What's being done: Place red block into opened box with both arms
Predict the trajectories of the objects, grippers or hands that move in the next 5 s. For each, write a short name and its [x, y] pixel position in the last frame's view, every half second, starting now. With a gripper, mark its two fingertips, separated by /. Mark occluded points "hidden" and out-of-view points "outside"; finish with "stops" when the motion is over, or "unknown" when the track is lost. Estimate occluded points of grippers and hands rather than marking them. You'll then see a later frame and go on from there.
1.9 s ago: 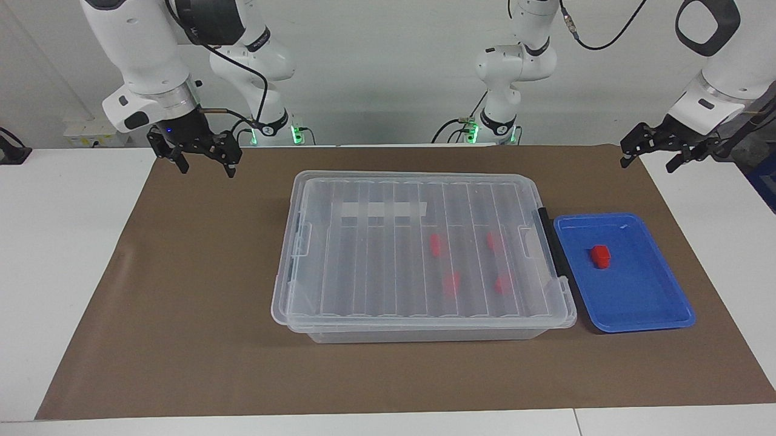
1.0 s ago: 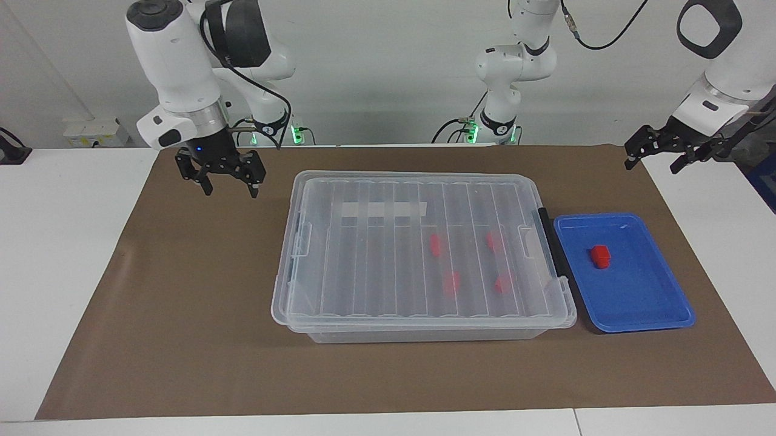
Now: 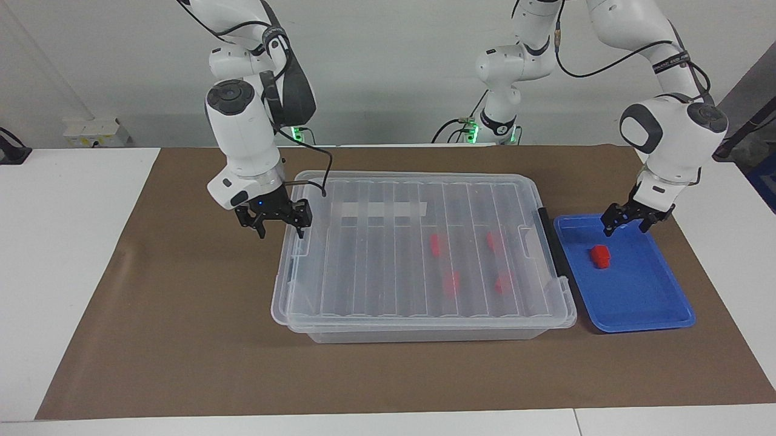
clear plastic lid: [421, 247] [421, 247] [414, 248] [366, 249] [330, 249] [318, 248] [311, 248] stops
red block: [600, 256] [600, 256] [600, 256] [600, 256] [600, 256] [601, 255] [604, 255] [604, 230] [563, 222] [515, 237] [484, 248]
robot's left gripper: [610, 234]/[643, 230] [599, 248]/[629, 243] [595, 251]/[625, 245] [592, 252]/[621, 247] [590, 253]/[618, 248] [596, 254]/[607, 252] [597, 248]/[609, 247] [619, 210]/[632, 208] [543, 213]/[554, 208] [505, 241]/[516, 235] [471, 247]/[482, 242]
robot's right gripper: [264, 235]/[300, 235] [263, 235]/[299, 235] [246, 239]/[283, 237] [205, 247]/[243, 240] [168, 249]/[206, 238] [155, 249]/[194, 237] [150, 248]/[189, 237] [164, 236]/[204, 227] [191, 198]/[231, 196] [189, 173]/[230, 173] [185, 168]/[227, 168]

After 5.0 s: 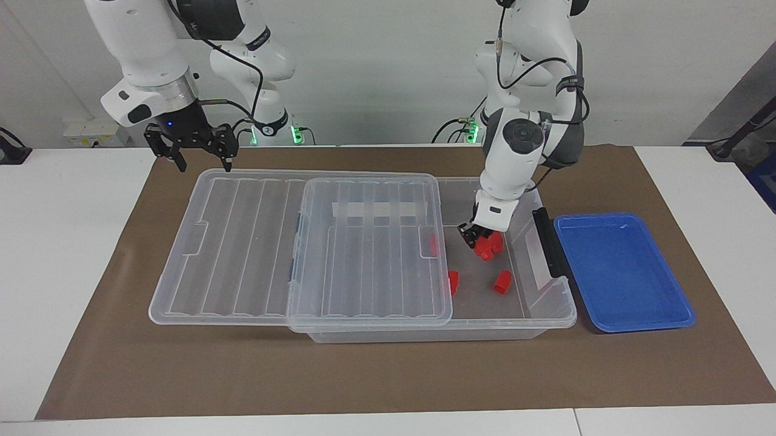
clear plastic lid: [309, 248] [309, 248] [309, 248] [309, 248] [309, 248] [309, 248] [309, 248] [309, 248] [309, 248] [309, 248] [325, 248]
robot's left gripper: [471, 247]/[482, 242] [471, 255]/[481, 250] [470, 256]/[480, 251] [470, 257]/[480, 252] [468, 257]/[481, 251] [465, 258]/[484, 250] [475, 245]/[495, 235] [536, 206]/[571, 194] [600, 173]/[640, 169] [598, 172]/[638, 169] [605, 163]/[647, 162]
robot's right gripper: [185, 168]/[227, 168] [182, 167]/[227, 167] [182, 167]/[226, 167] [181, 167]/[225, 168] [180, 167]/[225, 168] [178, 167]/[223, 168] [160, 183]/[202, 186] [142, 215]/[170, 216] [140, 251]/[140, 251] [149, 261]/[150, 261] [180, 262]/[180, 262]

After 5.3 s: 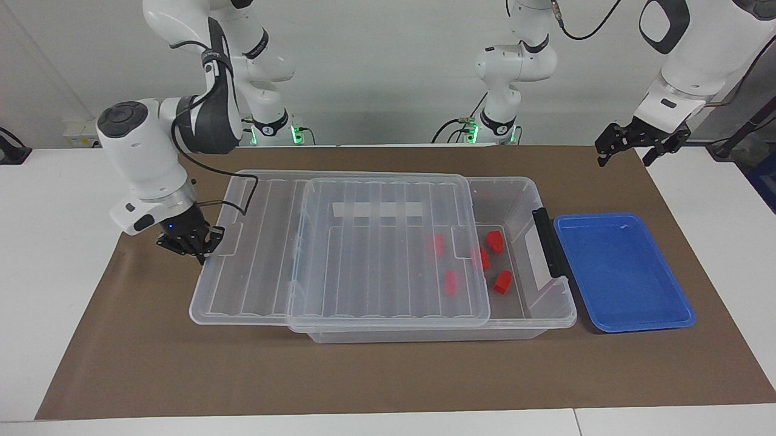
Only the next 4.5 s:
clear plastic lid: [344, 248] [385, 248] [406, 248] [417, 248] stops
robot's right gripper: [204, 261]/[204, 261] [257, 255]/[258, 255] [272, 251]/[273, 251] [280, 249]/[280, 249] [282, 247]/[282, 247] [244, 233]/[244, 233] [220, 201]/[246, 202] [192, 178]/[235, 180] [191, 167]/[235, 170] [187, 166]/[230, 170]

